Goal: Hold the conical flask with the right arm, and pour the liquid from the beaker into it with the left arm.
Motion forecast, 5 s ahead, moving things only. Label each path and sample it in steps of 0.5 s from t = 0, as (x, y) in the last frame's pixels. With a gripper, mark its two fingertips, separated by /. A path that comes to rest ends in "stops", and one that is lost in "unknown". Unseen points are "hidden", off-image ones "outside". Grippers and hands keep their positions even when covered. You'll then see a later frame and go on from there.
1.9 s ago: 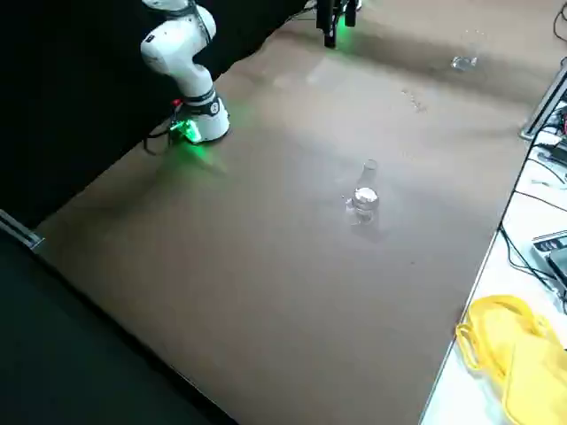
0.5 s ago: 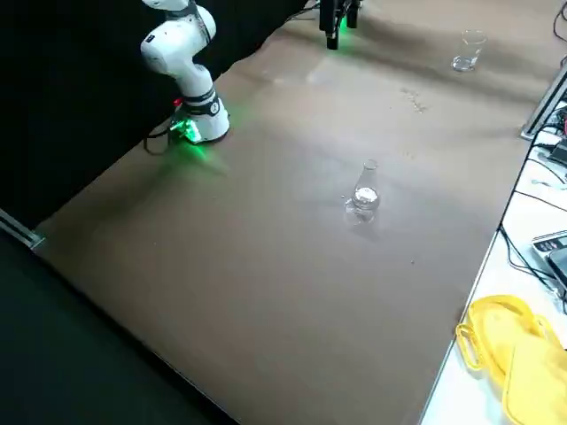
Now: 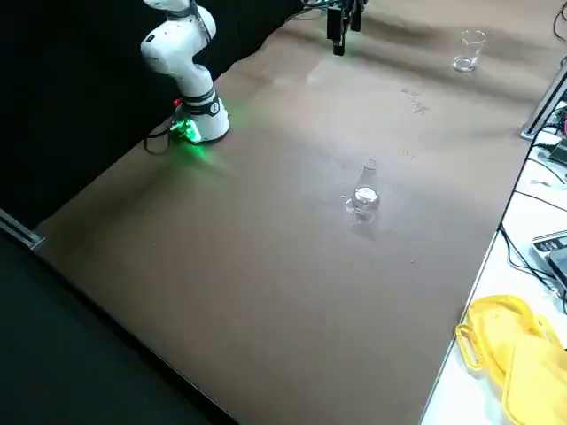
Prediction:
left gripper: (338, 54)/(355, 30) (350, 75)/(362, 51) (362, 96)/(368, 72) (372, 117)/(367, 96) (383, 138)/(364, 119) (392, 158)/(362, 141) (387, 167)/(358, 150) (382, 175)/(354, 158) (381, 173)/(355, 158) stops
right gripper: outside outside (474, 30)/(501, 37) (469, 33)/(496, 40) (463, 37)/(490, 44) (458, 40)/(485, 47) (458, 41)/(485, 48) (458, 43)/(485, 50) stops

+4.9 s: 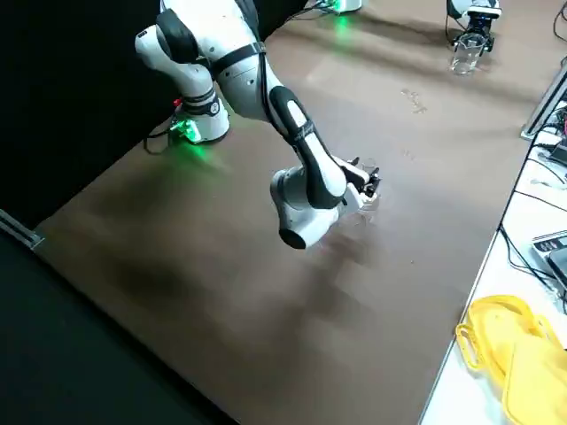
glass conical flask: (366, 189) (367, 189) (369, 189) (391, 168) (411, 141) (424, 113) (426, 100) (428, 89) (428, 88) stops
glass beaker: (467, 54) (467, 54) (467, 54) (481, 44) (486, 40) (481, 44) (479, 43) (475, 41) (470, 39) (464, 38) (460, 38)
left gripper: (378, 169)/(359, 158) (379, 169)/(363, 161) (380, 169)/(367, 164) (404, 147)/(392, 142) (426, 119)/(413, 114) (437, 90)/(425, 85) (439, 78)/(427, 73) (440, 68)/(428, 63) stops
right gripper: (455, 45)/(481, 52) (455, 45)/(481, 52) (455, 45)/(481, 52) (469, 36)/(495, 43) (474, 34)/(501, 40) (469, 38)/(495, 43) (466, 37)/(493, 43) (463, 36)/(490, 42) (457, 34)/(483, 41) (451, 33)/(477, 41) (447, 33)/(473, 41)

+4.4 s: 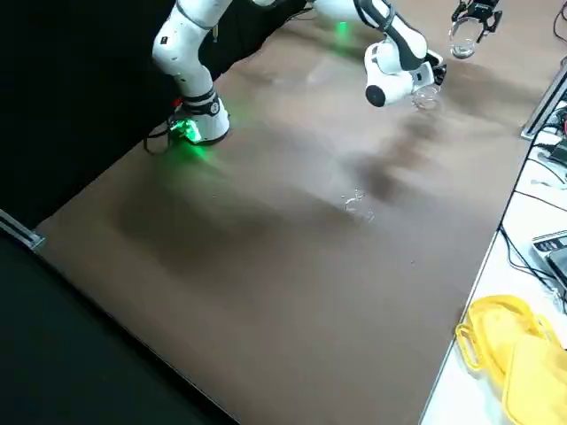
glass beaker: (465, 38) (461, 38) (457, 39) (453, 39) stops
right gripper: (452, 33)/(478, 41) (448, 33)/(474, 41) (444, 33)/(469, 41) (440, 33)/(464, 41) stops

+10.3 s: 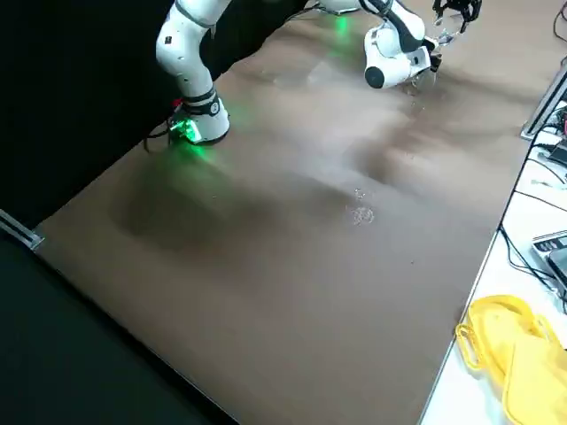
glass conical flask: (424, 73) (424, 73) (424, 73) (424, 73) (424, 73) (432, 87) (440, 100) (429, 123) (405, 153) (381, 183) (360, 195)
glass beaker: (448, 28) (448, 28) (448, 28) (449, 28) (451, 27) (458, 20) (464, 13) (469, 16) (471, 27) (474, 38) (474, 48)
left gripper: (438, 55)/(425, 50) (438, 55)/(425, 50) (438, 55)/(425, 50) (438, 55)/(425, 50) (438, 55)/(425, 50) (447, 66)/(434, 61) (455, 78)/(443, 72) (444, 100)/(432, 94) (420, 129)/(407, 123) (396, 158)/(382, 153) (373, 177)/(358, 171)
right gripper: (437, 22)/(462, 32) (436, 22)/(461, 32) (436, 22)/(461, 32) (438, 21)/(463, 31) (440, 20)/(465, 30) (448, 12)/(472, 21) (455, 4)/(479, 12) (459, 7)/(483, 15) (461, 18)/(485, 25) (463, 28)/(487, 36) (463, 40)/(488, 47)

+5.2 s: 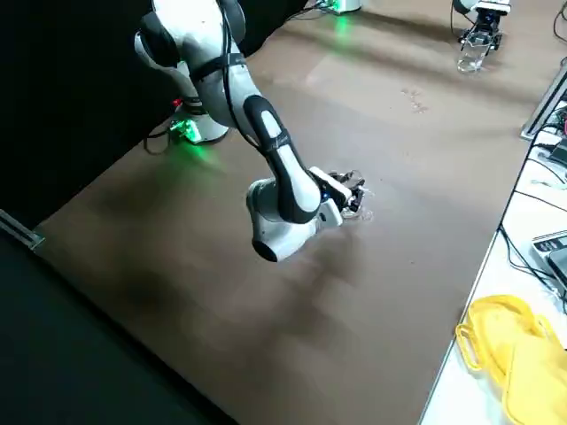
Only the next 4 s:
left gripper: (363, 182)/(349, 175) (364, 185)/(345, 175) (364, 189)/(341, 175) (367, 186)/(341, 171) (373, 172)/(348, 156) (385, 128)/(373, 115) (396, 84)/(397, 73) (398, 63)/(406, 53) (393, 66)/(400, 55)
right gripper: (462, 44)/(487, 51) (469, 38)/(495, 45) (475, 32)/(502, 38) outside outside outside outside outside outside

